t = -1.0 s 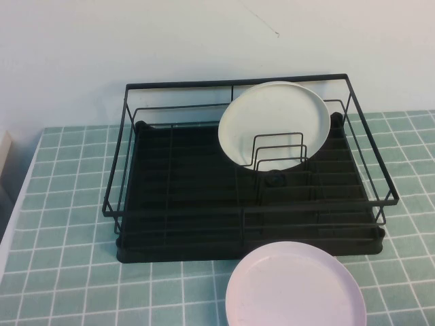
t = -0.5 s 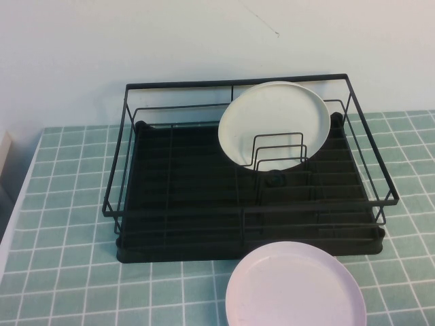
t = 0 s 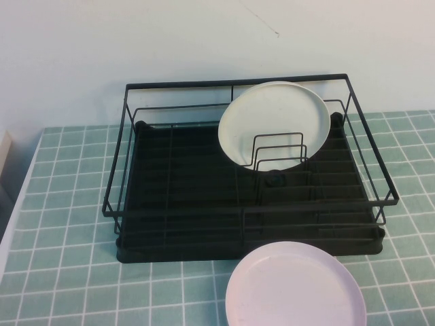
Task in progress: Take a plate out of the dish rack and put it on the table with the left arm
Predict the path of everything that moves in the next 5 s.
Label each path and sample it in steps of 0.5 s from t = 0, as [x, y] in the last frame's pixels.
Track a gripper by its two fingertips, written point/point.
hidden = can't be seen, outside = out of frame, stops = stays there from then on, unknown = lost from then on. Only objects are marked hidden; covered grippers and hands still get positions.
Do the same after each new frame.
white plate: [274, 126] [274, 126] [274, 126] [274, 126] [274, 126] [274, 126] [274, 126] [273, 126] [276, 125] [279, 123] [280, 73]
robot's left gripper: outside outside outside outside outside outside [248, 79]/[268, 89] [262, 91]/[263, 91] [252, 74]/[269, 82] [246, 92]/[263, 97] [244, 65]/[249, 66]

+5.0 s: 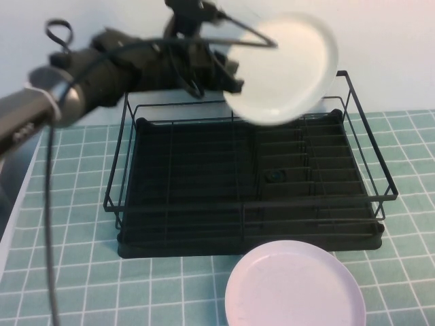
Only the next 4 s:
white plate: [280, 69] [291, 95] [288, 188] [285, 287] [304, 304] stops
robot's left gripper: [243, 55]/[246, 56] [231, 31]/[235, 32] [237, 235]/[241, 237] [237, 247]/[252, 253] [242, 235]/[245, 236] [91, 170]/[92, 170] outside outside outside

